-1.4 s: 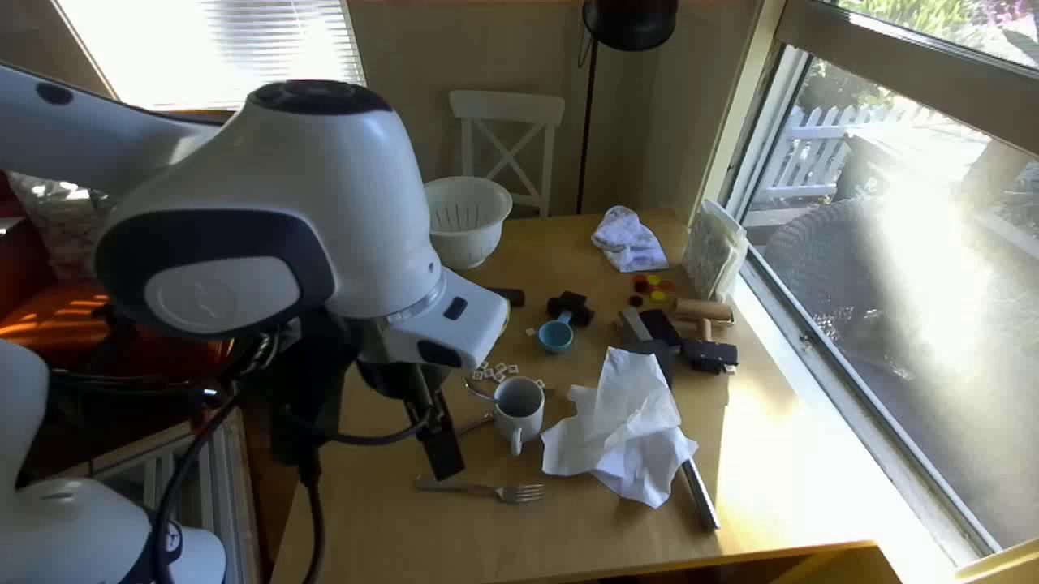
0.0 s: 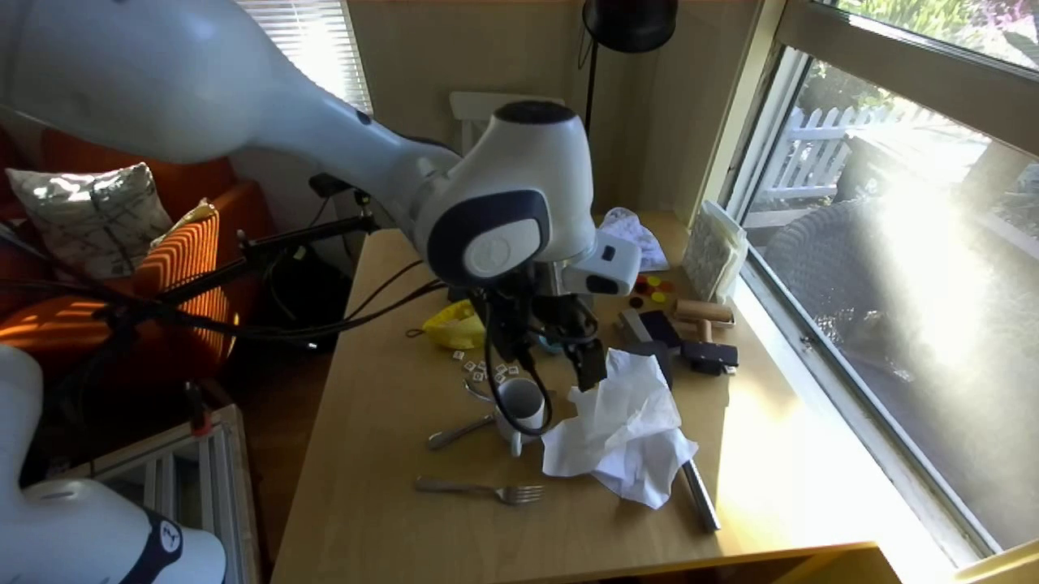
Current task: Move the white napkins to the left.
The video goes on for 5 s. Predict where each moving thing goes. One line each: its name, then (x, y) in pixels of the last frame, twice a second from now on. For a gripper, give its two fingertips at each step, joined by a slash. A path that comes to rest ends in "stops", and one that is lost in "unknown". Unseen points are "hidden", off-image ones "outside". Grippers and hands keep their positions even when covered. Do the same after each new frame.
crumpled white napkins: (623, 430) (623, 430) (623, 430) (626, 433) (630, 439) (637, 434) (651, 417) (669, 380) (665, 329) (632, 285) (598, 241)
gripper: (587, 386)/(557, 344) (600, 410)/(578, 367) (604, 420)/(584, 377) (619, 436)/(602, 393) (623, 453)/(608, 410) (633, 445)/(624, 417) (642, 416)/(641, 412) (667, 377)/(666, 374) (658, 315)/(657, 313) (597, 241)/(595, 240) (584, 222)/(583, 221)

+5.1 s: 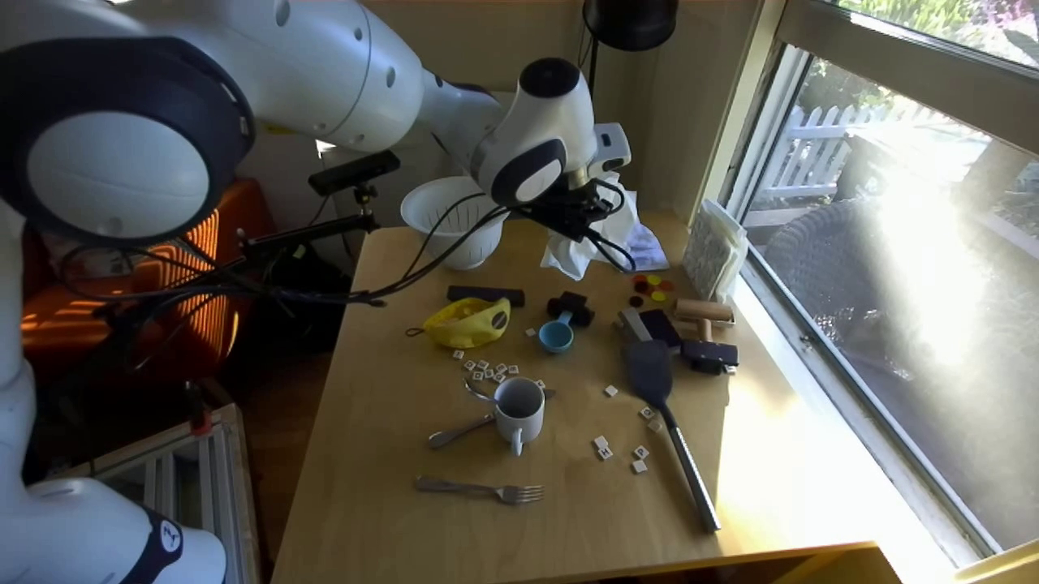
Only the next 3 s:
crumpled white napkins: (589, 229) (605, 236) (621, 242) (625, 258) (622, 268) stops
gripper: (584, 223)/(582, 222) (606, 225)/(604, 224) (620, 237)/(618, 236) (627, 254)/(625, 254) (630, 256)/(616, 251) (648, 222)/(612, 212) (604, 165)/(563, 152)

